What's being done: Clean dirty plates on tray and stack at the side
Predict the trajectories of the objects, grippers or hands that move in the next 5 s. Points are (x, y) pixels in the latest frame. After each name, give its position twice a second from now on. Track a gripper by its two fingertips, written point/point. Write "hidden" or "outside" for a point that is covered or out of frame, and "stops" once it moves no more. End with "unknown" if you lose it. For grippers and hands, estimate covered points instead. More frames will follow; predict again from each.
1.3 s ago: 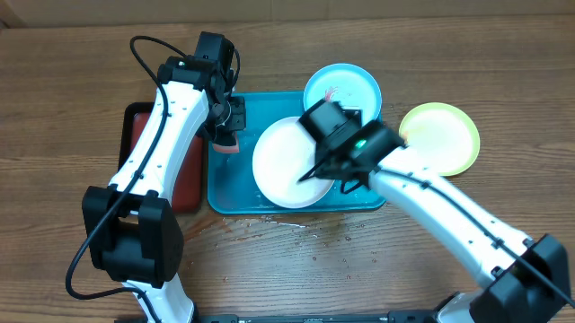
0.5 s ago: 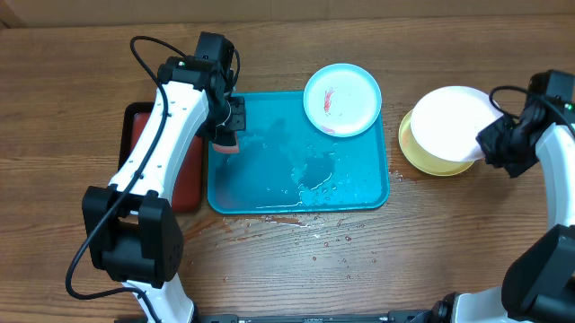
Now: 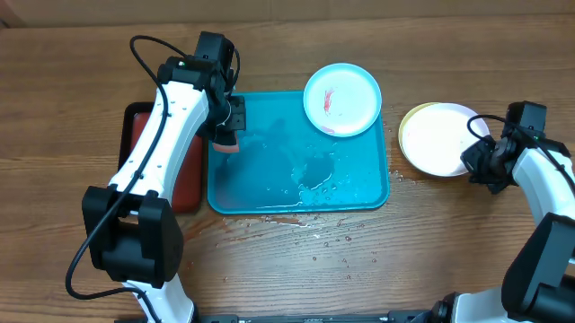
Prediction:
light blue plate: (342, 100) (338, 104) (335, 109) (331, 114) (302, 154) (302, 157) (300, 155) (289, 154) (287, 154) (279, 158) (269, 166)
pink and green sponge: (226, 139) (226, 138) (226, 138) (226, 137) (226, 137) (226, 137) (227, 137) (230, 136) (254, 149) (254, 158) (248, 166)
robot's left gripper: (230, 128)/(230, 128) (230, 128)/(230, 128) (230, 126)/(230, 126) (230, 126)/(230, 126) (230, 125)/(230, 125) (230, 125)/(230, 125) (230, 124)/(231, 124) (234, 124)/(234, 124) (260, 133)/(260, 133) (258, 150)/(258, 150) (246, 153)/(247, 153)
robot's right gripper: (482, 170)/(484, 172) (457, 133)/(472, 144) (371, 128)/(384, 134) (364, 148)/(367, 149) (337, 184)/(345, 185) (345, 152)/(358, 149) (351, 158)/(351, 158) (334, 172)/(334, 172) (334, 172)/(334, 172) (329, 173)/(329, 173) (316, 181)/(316, 181)

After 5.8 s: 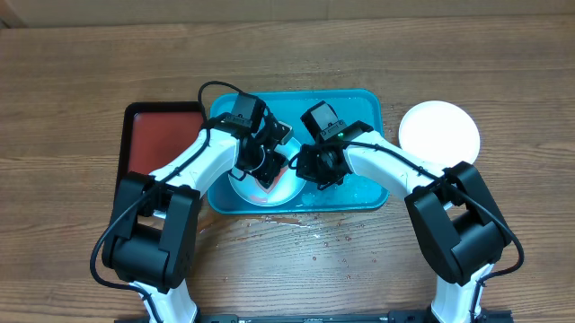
pink and green sponge: (271, 171) (257, 167) (252, 163) (260, 159) (262, 158) (259, 158) (257, 159) (260, 181) (258, 164) (255, 156) (252, 153)
robot's left gripper: (275, 170)/(275, 170) (246, 151)/(246, 151) (256, 172)/(256, 172) (276, 159)/(276, 159) (243, 161)/(243, 161) (276, 175)/(277, 175) (253, 149)/(253, 149) (253, 181)/(253, 181) (271, 154)/(271, 154) (237, 167)/(238, 167) (271, 163)/(271, 163)

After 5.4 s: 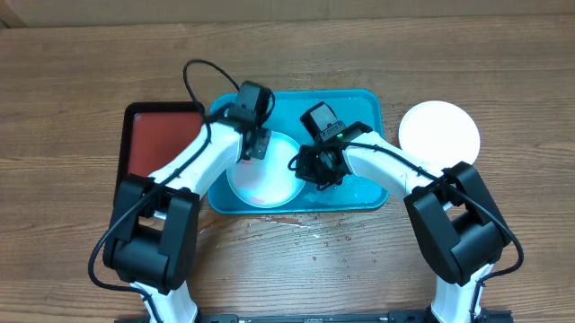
light blue plate: (266, 170) (281, 163) (296, 152) (310, 134) (323, 116) (325, 114) (324, 115) (323, 116) (323, 116) (318, 123) (336, 140)
pink and green sponge: (249, 151) (239, 140) (233, 136) (233, 143) (233, 150) stops
robot's left gripper: (243, 139)/(244, 139) (234, 117)/(234, 117) (237, 137)/(237, 137) stops
robot's right gripper: (315, 181)/(315, 181) (321, 186)/(321, 186) (359, 160)/(359, 160) (365, 145)/(365, 145) (359, 124)/(359, 124) (361, 121)/(361, 121) (359, 125)/(359, 125) (358, 127)/(358, 127) (358, 127)/(358, 127) (355, 135)/(355, 135) (382, 149)/(382, 149)

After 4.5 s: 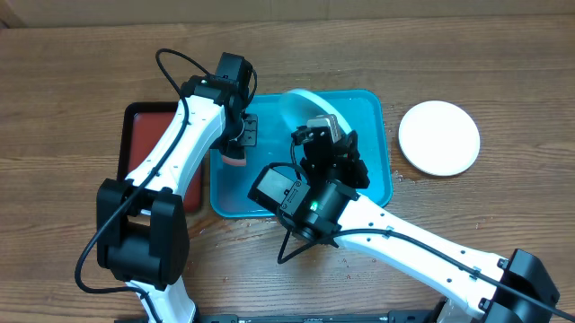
light blue plate: (318, 123) (336, 140) (427, 115) (436, 132) (440, 137) stops
pink and green sponge: (234, 152) (234, 152) (234, 152) (231, 154) (206, 133) (162, 141) (162, 152) (169, 164) stops
robot's left gripper: (238, 141)/(238, 141) (238, 141)/(238, 141) (238, 141)/(238, 141) (238, 141)/(238, 141) (213, 113)/(213, 113) (155, 132)/(155, 132) (164, 144)/(164, 144) (159, 157)/(171, 154) (134, 143)/(180, 133) (125, 115)/(177, 101) (125, 115)/(177, 101)
robot's right gripper: (355, 135)/(355, 135) (382, 149)/(382, 149) (472, 144)/(472, 144) (484, 166)/(486, 167) (451, 155)/(477, 172) (403, 138)/(430, 150) (348, 144)/(382, 150) (347, 150)/(382, 153) (348, 141)/(393, 144) (394, 136)/(456, 131) (415, 159)/(483, 151)

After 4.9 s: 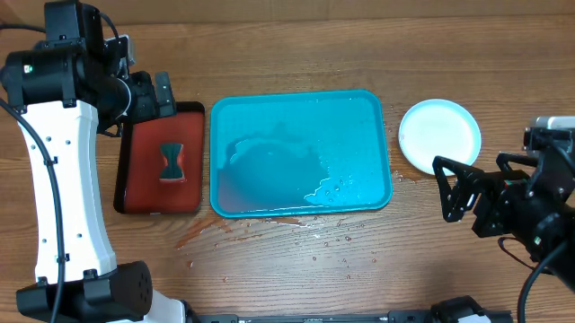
robot's left gripper: (125, 115)/(177, 101) (125, 115)/(177, 101) (126, 115)/(178, 101) (126, 115)/(178, 101) (126, 115)/(178, 101) (126, 115)/(178, 101) (94, 126)/(159, 114) (62, 169)/(140, 156) (133, 179)/(196, 186) (162, 180)/(214, 190) (168, 184)/(218, 194)
robot's right gripper: (415, 160)/(484, 152) (411, 140)/(478, 132) (401, 164)/(453, 156) (384, 195)/(430, 179) stops

